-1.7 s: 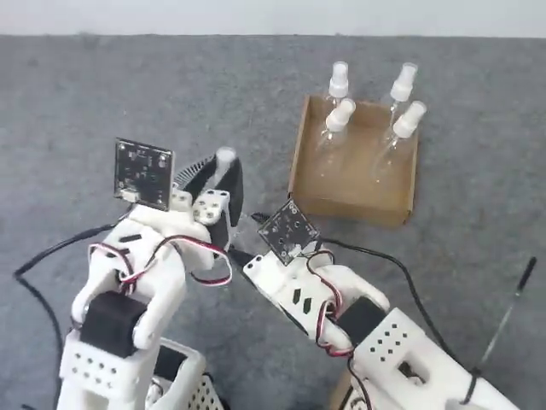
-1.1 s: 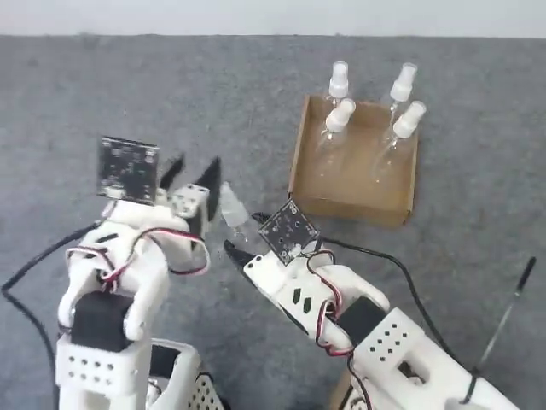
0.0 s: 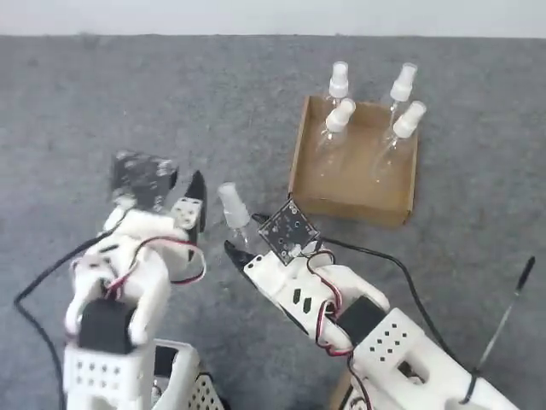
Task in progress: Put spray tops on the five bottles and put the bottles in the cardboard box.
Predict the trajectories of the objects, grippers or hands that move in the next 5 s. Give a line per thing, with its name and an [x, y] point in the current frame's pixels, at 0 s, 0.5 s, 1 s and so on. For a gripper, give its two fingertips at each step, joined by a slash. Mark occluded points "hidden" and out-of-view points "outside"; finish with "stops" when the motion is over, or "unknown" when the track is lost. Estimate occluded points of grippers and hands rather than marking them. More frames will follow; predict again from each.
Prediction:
white spray top with dip tube: [235, 210] [242, 175] [249, 140] [265, 147] [310, 139] [354, 120] [365, 114] [364, 117] stops
clear plastic bottle: [251, 248] [256, 218] [261, 189] [272, 197] [315, 187] [353, 166] [362, 160] [360, 162] [359, 163] [358, 163] [354, 160]
left gripper: [176, 168]/[199, 170] [197, 184]/[231, 196] [218, 199]/[263, 221] [223, 202]/[273, 226] [224, 202]/[275, 225] [210, 195]/[234, 205] [201, 191]/[206, 192] [201, 190]/[208, 192] [201, 190]/[212, 192] [202, 190]/[219, 193] [203, 191]/[208, 193]
right gripper: [225, 242]/[252, 215] [231, 208]/[261, 185] [237, 173]/[270, 155] [246, 176]/[283, 160] [285, 164]/[326, 151] [328, 142]/[367, 135] [340, 136]/[379, 131] [340, 138]/[378, 133] [340, 141]/[378, 135] [339, 139]/[377, 134] [336, 135]/[373, 131]

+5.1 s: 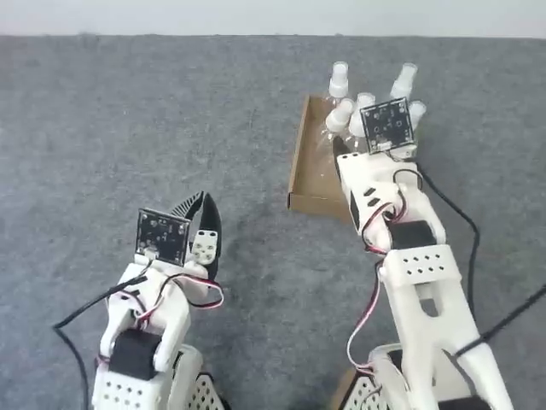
white spray top with dip tube: [360, 120] [353, 130] [358, 131] [360, 132] [364, 131] [368, 126] [369, 118] [371, 114] [375, 120] hidden [272, 251]
clear plastic bottle: [354, 161] [350, 167] [352, 168] [352, 168] [353, 167] [355, 162] [356, 155] [360, 153] [366, 165] hidden hidden
right gripper: [335, 137]/[372, 132] [331, 145]/[365, 142] [335, 146]/[368, 144] [336, 147]/[368, 144] [338, 146]/[369, 144] [339, 143]/[370, 140] [339, 137]/[372, 133] [341, 137]/[375, 132] [323, 189]/[352, 177] [287, 260]/[304, 238] [285, 274]/[300, 253]

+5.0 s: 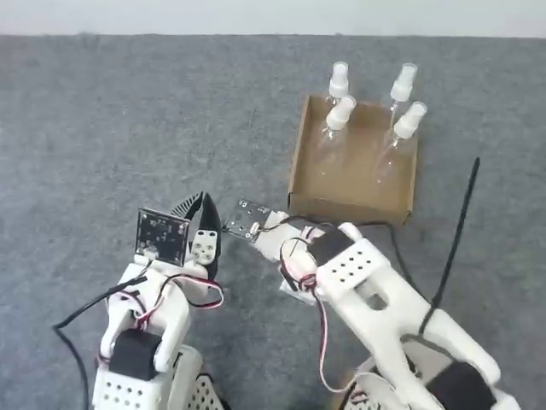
white spray top with dip tube: [272, 251] [274, 253] hidden [267, 243] [267, 247] [267, 248] [268, 249] [261, 257] [239, 262] [234, 264] [230, 262]
left gripper: [202, 192]/[206, 193] [204, 191]/[209, 193] [208, 192]/[213, 193] [193, 188]/[197, 189] [190, 187]/[195, 188] [208, 199]/[223, 201] [227, 215]/[255, 219] [237, 232]/[262, 236] [236, 238]/[255, 245] [236, 240]/[253, 247] [236, 233]/[252, 241]
right gripper: [285, 273]/[300, 253] [291, 273]/[306, 252] [292, 276]/[308, 255] [290, 266]/[307, 241] [315, 235]/[338, 218] [406, 223]/[435, 215] [488, 222]/[519, 222] [499, 227]/[529, 229] stops

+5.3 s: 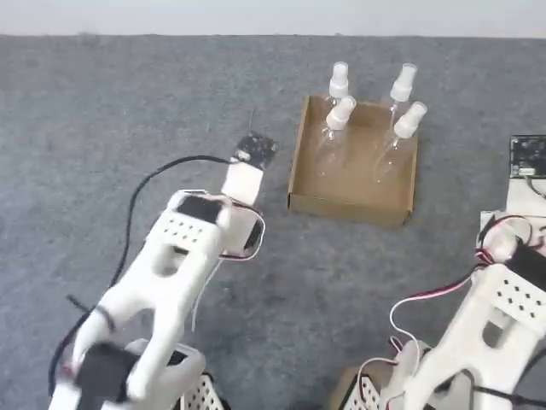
white spray top with dip tube: [221, 259] [207, 252] [215, 241] [212, 228] stops
left gripper: [234, 225]/[251, 232] [230, 210]/[249, 214] [223, 202]/[242, 207] [212, 199]/[230, 203] stops
right gripper: [497, 230]/[527, 231] [495, 231]/[525, 223] [488, 225]/[516, 214] [477, 214]/[506, 202] [479, 212]/[508, 203] [481, 217]/[511, 209] [488, 220]/[518, 213] [495, 222]/[525, 215] [497, 225]/[528, 218] [500, 228]/[531, 221] [502, 226]/[533, 219]

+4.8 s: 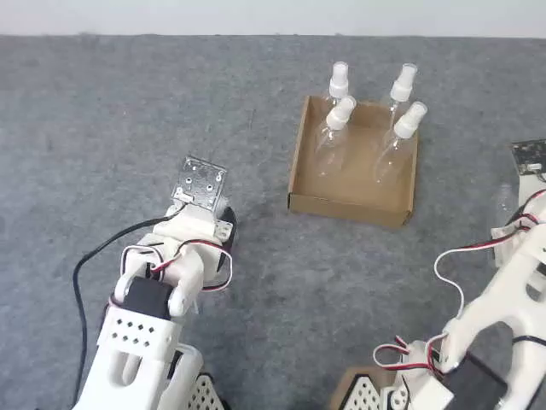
white spray top with dip tube: [215, 225] [215, 225] [215, 225] [215, 225] [215, 225] [215, 225] [215, 225] [216, 226] [211, 218] [174, 179] [136, 139]
left gripper: [212, 202]/[230, 207] [212, 202]/[230, 207] [212, 202]/[230, 207] [212, 202]/[230, 207] [212, 202]/[230, 207] [212, 202]/[230, 207] [212, 202]/[230, 207] [213, 203]/[231, 207] [208, 196]/[227, 200] [166, 157]/[190, 159] [123, 118]/[152, 118]
right gripper: [503, 229]/[534, 222] [501, 221]/[531, 214] [486, 211]/[522, 202] [475, 220]/[519, 208] [473, 248]/[514, 226] [487, 258]/[521, 240] [479, 258]/[508, 239] [475, 259]/[505, 240] [459, 255]/[488, 236] [363, 254]/[388, 234] [267, 252]/[289, 231]

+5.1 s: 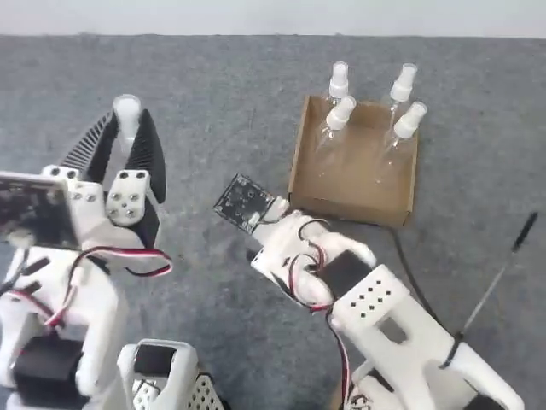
white spray top with dip tube: [129, 131] [165, 143] [202, 156] [216, 171] [230, 187] [237, 196] [240, 196] [250, 186] [248, 185] [241, 184] [241, 184]
clear plastic bottle: hidden hidden [241, 240] [243, 238] [245, 236] [246, 235] [247, 235] [257, 225] [259, 224] [262, 219] [262, 219]
left gripper: [114, 110]/[145, 109] [153, 120]/[180, 118] [191, 129]/[215, 127] [194, 138]/[223, 138] [197, 147]/[230, 149] [191, 147]/[228, 152] [193, 164]/[227, 167] [188, 148]/[225, 153] [223, 145]/[263, 155] [207, 149]/[240, 155] [167, 139]/[201, 141]
right gripper: [247, 252]/[269, 231] [234, 250]/[258, 223] [220, 248]/[247, 214] [221, 241]/[251, 210] [223, 235]/[254, 207] [224, 231]/[256, 205] [226, 229]/[259, 203] [237, 221]/[270, 196] stops

